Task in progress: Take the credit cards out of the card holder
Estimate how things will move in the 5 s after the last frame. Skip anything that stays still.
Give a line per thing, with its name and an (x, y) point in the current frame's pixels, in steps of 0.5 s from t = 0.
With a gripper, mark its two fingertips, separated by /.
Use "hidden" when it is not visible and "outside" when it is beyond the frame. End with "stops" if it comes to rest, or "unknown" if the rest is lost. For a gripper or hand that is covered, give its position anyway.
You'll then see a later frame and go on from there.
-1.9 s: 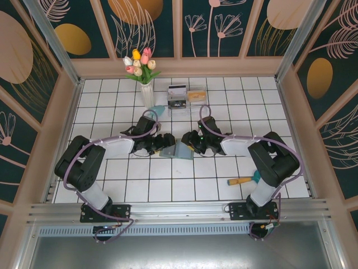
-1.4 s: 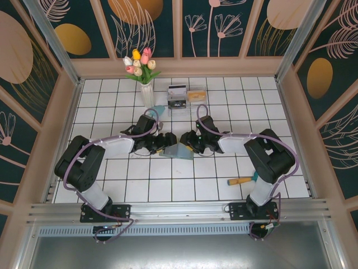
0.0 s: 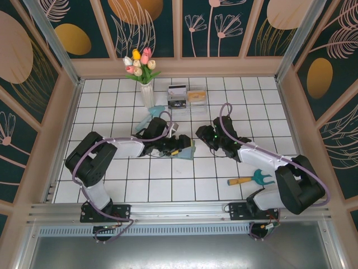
robot's left gripper: (182, 149)/(192, 144) (178, 145)/(190, 141) (159, 140)/(166, 137) (161, 144)/(164, 143) (162, 145)/(164, 145) stops
robot's right gripper: (196, 131)/(201, 135) (196, 131)/(201, 135) (181, 137)/(183, 139) (173, 143)/(174, 144) (173, 143)/(175, 144) (174, 144)/(175, 145) (172, 143)/(174, 145) (173, 144)/(174, 145) (173, 144)/(174, 145) (174, 145)/(175, 145) (177, 146)/(178, 146)

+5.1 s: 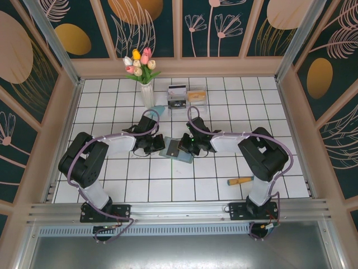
robot's left gripper: (163, 146)/(163, 146) (170, 142)/(170, 142) (168, 146)/(169, 146) (168, 146)/(169, 146) (168, 146)/(169, 146) (168, 146)/(169, 146) (172, 144)/(172, 144) (173, 148)/(173, 148) stops

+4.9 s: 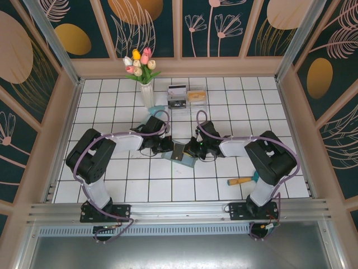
black credit card: (178, 152) (185, 151) (190, 139) (187, 129) (183, 123) (181, 111) (177, 105) (176, 105) (178, 106) (184, 91) (184, 89)
robot's left gripper: (172, 148)/(173, 148) (172, 147)/(173, 147) (172, 131)/(180, 128) (179, 125)/(185, 120) (184, 118)/(184, 118) (180, 106)/(180, 106) (175, 100)/(175, 100) (174, 100)/(174, 100) (161, 108)/(167, 100) (132, 123)/(144, 112) (131, 127)/(144, 117)
robot's right gripper: (182, 150)/(183, 150) (189, 150)/(190, 150) (196, 136)/(196, 136) (192, 126)/(193, 126) (190, 123)/(190, 123) (185, 115)/(187, 119) (182, 111)/(182, 113) (181, 109)/(181, 110) (183, 109)/(183, 109) (197, 90)/(197, 90) (189, 89)/(189, 89)

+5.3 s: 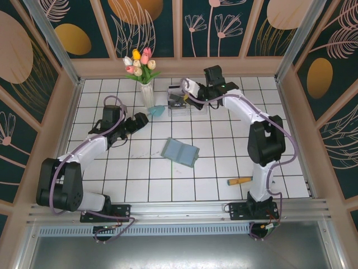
blue-green card holder: (180, 152) (180, 152) (180, 152) (180, 152) (180, 152) (180, 152) (180, 152) (180, 152) (180, 151) (181, 148) (181, 145)
robot's left gripper: (132, 128)/(146, 119) (135, 129)/(148, 120) (136, 131)/(150, 122) (138, 133)/(151, 124) (139, 134)/(151, 125) (139, 134)/(152, 125) (145, 137)/(158, 132) (162, 145)/(170, 143) (166, 148)/(172, 147) (170, 150)/(174, 150) (170, 148)/(174, 147)
robot's right gripper: (184, 98)/(184, 97) (180, 100)/(180, 99) (182, 100)/(182, 100) (182, 101)/(182, 100) (181, 101)/(181, 99) (180, 102)/(180, 98) (185, 100)/(188, 96) (193, 125)/(199, 125) (183, 146)/(188, 147) (183, 155)/(189, 158) (185, 146)/(191, 148)

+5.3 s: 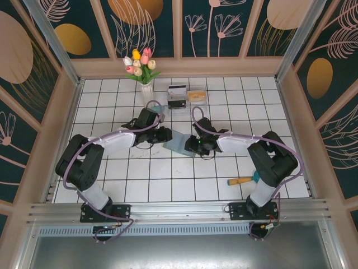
blue-green card holder: (181, 143) (181, 143) (181, 144) (182, 145) (182, 147) (183, 150) stops
robot's left gripper: (167, 137)/(172, 136) (168, 141)/(172, 140) (178, 140)/(179, 140) (176, 145)/(177, 145) (158, 132)/(168, 128) (102, 114)/(121, 105) (82, 126)/(102, 115) (86, 126)/(106, 119) (95, 121)/(115, 119) stops
robot's right gripper: (186, 147)/(191, 148) (186, 147)/(191, 148) (186, 147)/(191, 148) (192, 135)/(198, 137) (212, 113)/(225, 117) (249, 104)/(269, 114) (251, 123)/(270, 131) (243, 118)/(263, 121) stops

